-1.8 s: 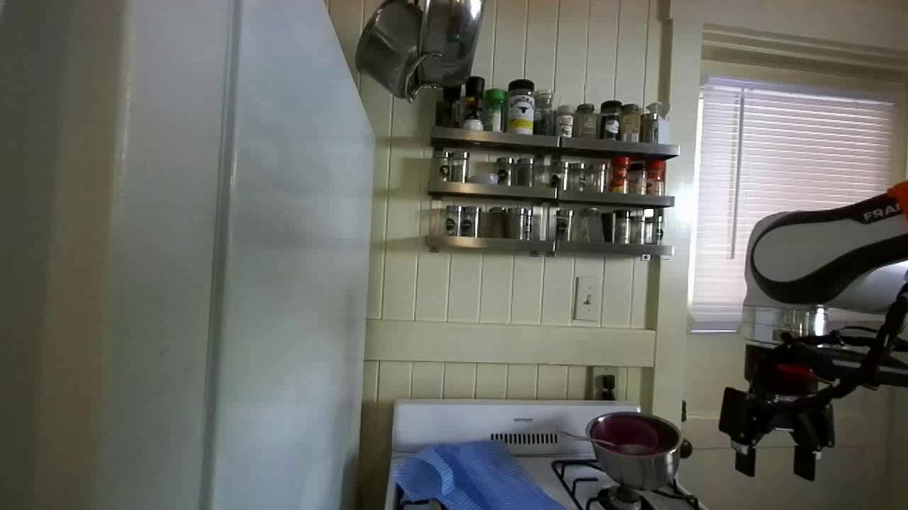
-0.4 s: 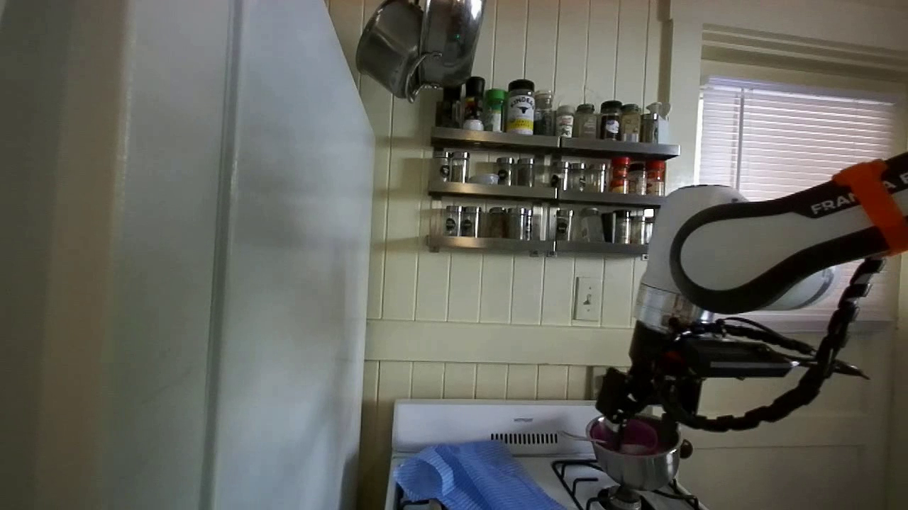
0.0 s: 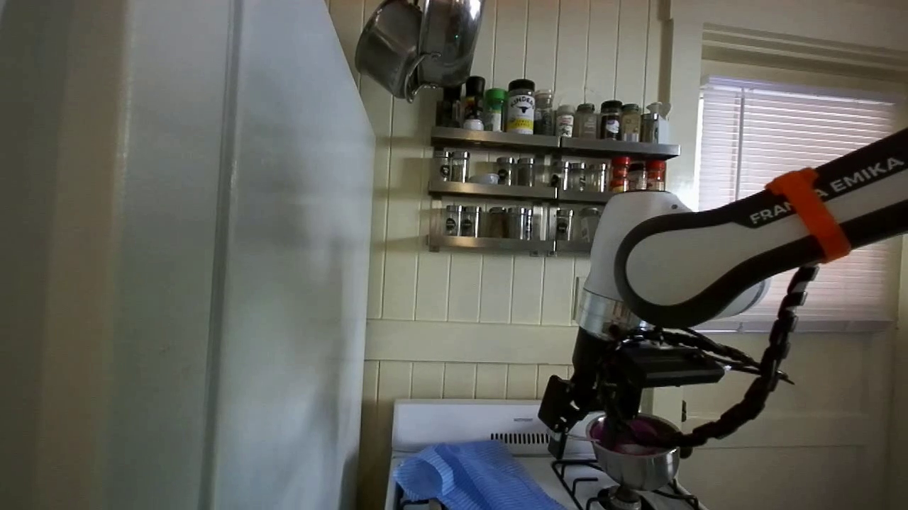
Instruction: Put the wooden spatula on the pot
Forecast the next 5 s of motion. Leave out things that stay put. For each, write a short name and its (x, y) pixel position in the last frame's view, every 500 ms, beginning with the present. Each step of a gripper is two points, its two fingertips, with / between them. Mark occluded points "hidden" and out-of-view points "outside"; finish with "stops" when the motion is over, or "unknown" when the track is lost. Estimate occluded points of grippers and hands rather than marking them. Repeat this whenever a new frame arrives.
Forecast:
wooden spatula: hidden hidden hidden hidden hidden hidden hidden (432, 505) (426, 466) (529, 425) (631, 384)
gripper: (604, 446)/(557, 455) (585, 441)/(535, 442) (518, 472)/(462, 452) outside/(448, 485) outside/(418, 506) outside outside (409, 505)/(395, 499) (416, 456)/(405, 445) (528, 437)/(515, 432) (639, 361)/(624, 361)

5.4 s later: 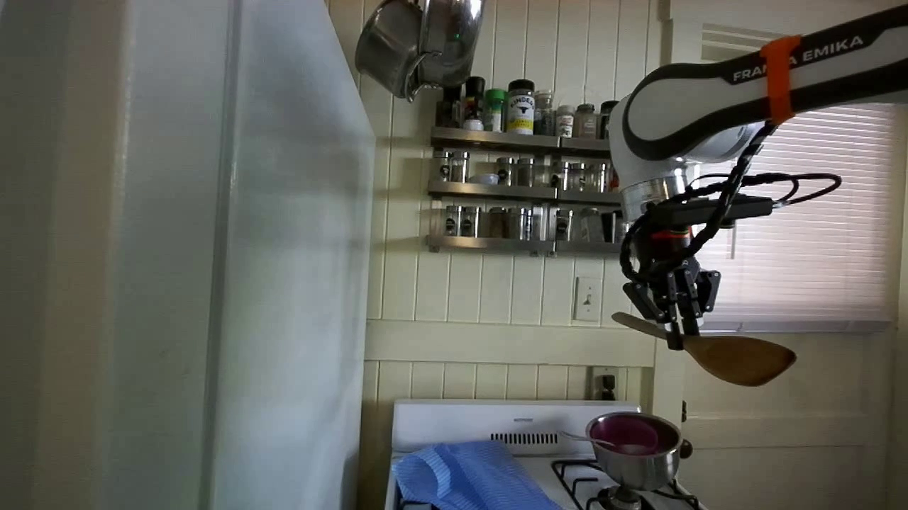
wooden spatula: (714, 351) (712, 364) (710, 379) (701, 390) (691, 400) (682, 410) (677, 415) (673, 420) (670, 424) stops
gripper: (694, 346)/(679, 349) (706, 353)/(694, 358) (702, 378)/(695, 382) (692, 385)/(685, 389) (678, 389)/(670, 392) (672, 406)/(664, 409) (674, 415)/(665, 419) (668, 418)/(659, 421) (662, 422)/(654, 425) (665, 422)/(652, 427) (670, 411)/(639, 423)

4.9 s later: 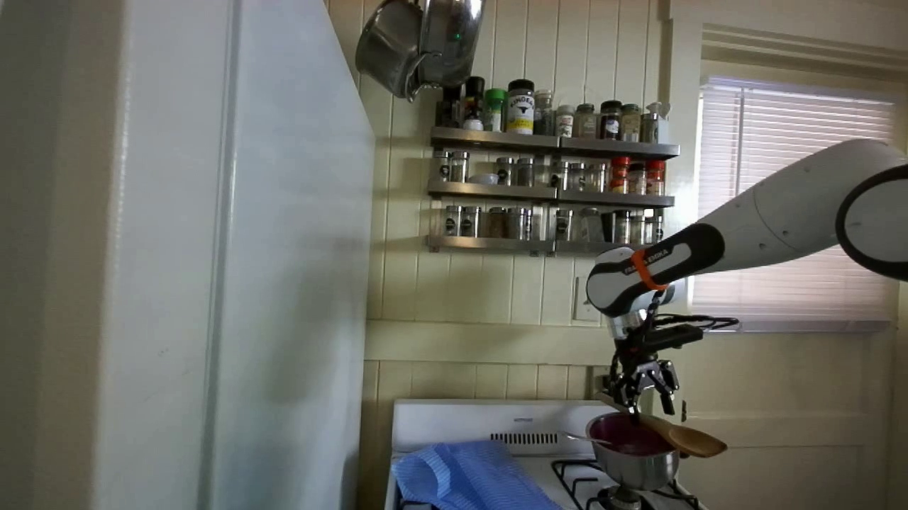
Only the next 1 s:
gripper: (669, 415)/(641, 425) (665, 372)/(630, 381) (702, 359)/(648, 362)

